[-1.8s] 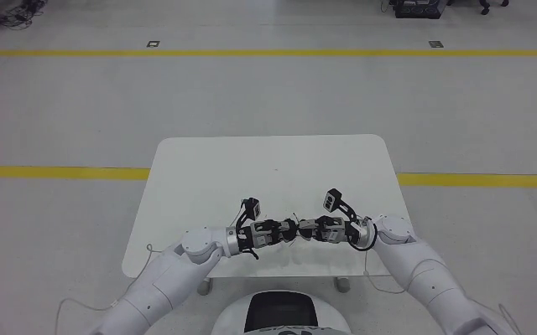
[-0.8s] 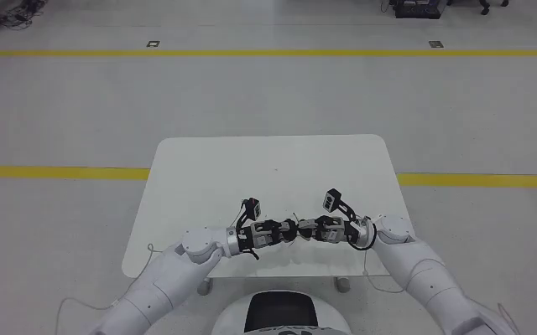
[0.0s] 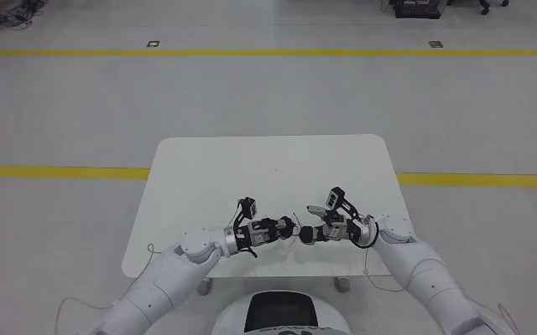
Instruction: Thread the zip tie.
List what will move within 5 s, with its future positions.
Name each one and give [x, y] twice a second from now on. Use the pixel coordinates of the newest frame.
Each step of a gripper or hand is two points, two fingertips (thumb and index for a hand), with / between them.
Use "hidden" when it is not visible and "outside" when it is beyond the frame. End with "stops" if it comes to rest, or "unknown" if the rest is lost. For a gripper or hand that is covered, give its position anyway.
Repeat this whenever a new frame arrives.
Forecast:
black zip tie: [291, 224] [288, 221] [286, 217] [273, 208] [252, 200] stops
hand on the left: [285, 223]/[291, 224] [282, 219]/[289, 220] [280, 215]/[287, 216] [268, 207]/[274, 207] [246, 199]/[253, 199] stops
hand on the right: [307, 208]/[302, 232] [308, 207]/[303, 233] [309, 207]/[303, 233] [309, 207]/[303, 233] [308, 207]/[302, 233] [279, 219]/[300, 234] [284, 218]/[310, 231] [288, 224]/[307, 230] [291, 230]/[305, 230] [293, 234]/[304, 229] [295, 235]/[304, 229]
robot's left gripper: [292, 224]/[292, 224] [291, 219]/[291, 219] [288, 214]/[288, 214] [278, 205]/[278, 205] [252, 198]/[252, 197] stops
robot's right gripper: [309, 207]/[300, 237] [311, 206]/[301, 239] [311, 206]/[301, 239] [311, 206]/[301, 239] [311, 206]/[301, 239] [279, 217]/[301, 234] [285, 216]/[311, 230] [296, 233]/[329, 222] [292, 234]/[325, 218] [300, 238]/[322, 208] [297, 237]/[315, 203]

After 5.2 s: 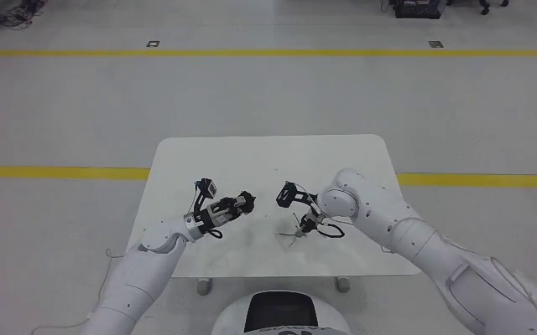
black zip tie: [251, 199] [251, 199] [251, 198] [240, 206] stops
hand on the left: [245, 198]/[252, 198] [245, 198]/[252, 198] [244, 198]/[251, 198] [233, 205]/[240, 205] stops
hand on the right: [296, 235]/[305, 229] [292, 240]/[301, 232] [293, 240]/[301, 231] [292, 242]/[300, 233] [290, 245]/[297, 236] [288, 245]/[296, 236] [287, 241]/[294, 235] [286, 236]/[292, 237] stops
robot's left gripper: [253, 198]/[252, 197] [253, 198]/[252, 197] [252, 197]/[252, 197] [241, 207]/[241, 207] stops
robot's right gripper: [297, 237]/[315, 203] [294, 242]/[305, 202] [294, 242]/[304, 202] [294, 242]/[304, 202] [292, 248]/[299, 206] [288, 248]/[297, 207] [289, 244]/[298, 204] [286, 236]/[291, 218] [287, 234]/[290, 226] stops

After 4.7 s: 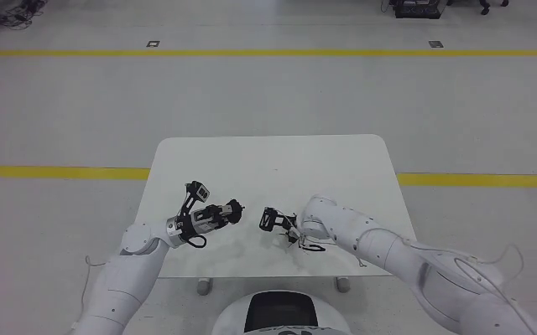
black zip tie: [292, 234] [291, 234] [291, 234] [291, 231] [294, 224] [296, 214] [298, 204] [305, 202] [315, 203] [312, 205] [309, 206]
black zip tie: [239, 209] [239, 209] [239, 209] [239, 209] [239, 209] [239, 209] [239, 209] [239, 209] [256, 217] [267, 220] [278, 224]
hand on the left: [232, 208]/[239, 208] [232, 208]/[239, 208] [232, 208]/[239, 208] [232, 208]/[239, 208] [232, 208]/[239, 208] [232, 208]/[239, 208] [232, 208]/[239, 208] [232, 208]/[239, 208] [249, 216]/[256, 216] [261, 220]/[267, 220] [273, 223]/[278, 223]
hand on the right: [286, 235]/[291, 240] [286, 235]/[291, 240] [286, 234]/[290, 239] [286, 231]/[290, 235] [289, 222]/[293, 226] [294, 212]/[297, 214] [300, 203]/[300, 201] [307, 201]/[310, 198] [316, 202]/[320, 200] [313, 204]/[317, 202] [310, 206]/[314, 204]
robot's left gripper: [241, 207]/[241, 207] [241, 207]/[241, 207] [241, 207]/[241, 207] [241, 207]/[241, 207] [241, 207]/[241, 207] [241, 207]/[241, 207] [241, 207]/[241, 207] [241, 207]/[241, 207] [258, 216]/[258, 216] [275, 219]/[275, 219] [279, 221]/[279, 221]
robot's right gripper: [288, 234]/[289, 229] [287, 235]/[289, 229] [289, 233]/[289, 232] [287, 229]/[287, 229] [286, 219]/[287, 219] [286, 215]/[286, 214] [298, 201]/[298, 201] [306, 199]/[306, 199] [316, 200]/[317, 200] [309, 201]/[309, 201] [310, 202]/[310, 202]

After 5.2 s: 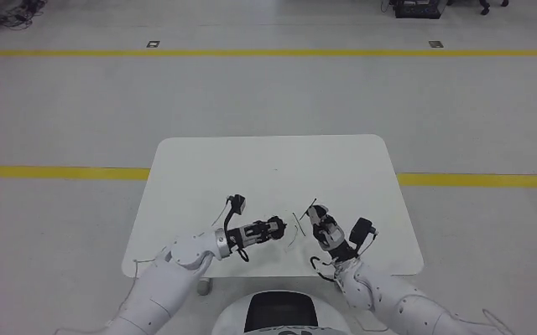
black zip tie: [308, 209] [307, 208] [305, 209] [301, 214] [298, 217] stops
hand on the right: [309, 209]/[313, 207] [308, 208]/[312, 205] [305, 210]/[310, 208] [302, 213]/[306, 211] [300, 216]/[304, 214] stops
robot's right gripper: [310, 206]/[310, 206] [309, 205]/[309, 205] [306, 207]/[307, 207] [303, 210]/[304, 210] [300, 214]/[301, 214] stops

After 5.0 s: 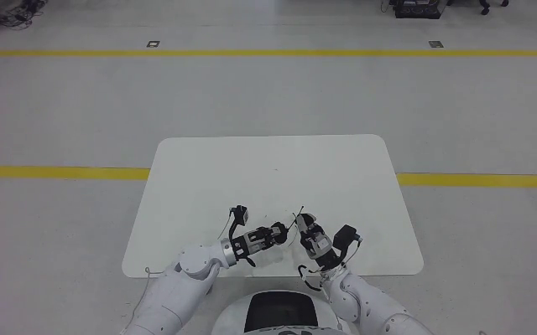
robot's right gripper: [298, 215]/[298, 214] [297, 215]/[297, 215] [295, 215]/[295, 215] [293, 216]/[293, 215] [292, 216]/[292, 216] [296, 215]/[296, 215] [297, 213]/[298, 213] [292, 215]/[292, 215] [287, 220]/[288, 220] [293, 219]/[293, 219] [298, 216]/[298, 216]

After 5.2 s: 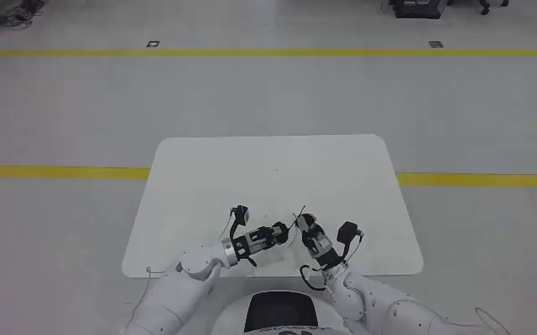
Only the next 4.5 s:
hand on the right: [298, 218]/[302, 215] [297, 218]/[301, 216] [294, 219]/[298, 217] [294, 219]/[298, 217] [295, 220]/[299, 217] [293, 221]/[297, 219] [291, 222]/[295, 220] [291, 222]/[295, 220] [290, 223]/[296, 219] [288, 229]/[304, 221]
robot's right gripper: [299, 215]/[299, 215] [298, 216]/[298, 215] [293, 217]/[294, 217] [293, 218]/[293, 217] [295, 218]/[295, 218] [292, 219]/[293, 219] [292, 220]/[292, 220] [291, 220]/[291, 220] [291, 221]/[292, 220] [288, 233]/[309, 218]

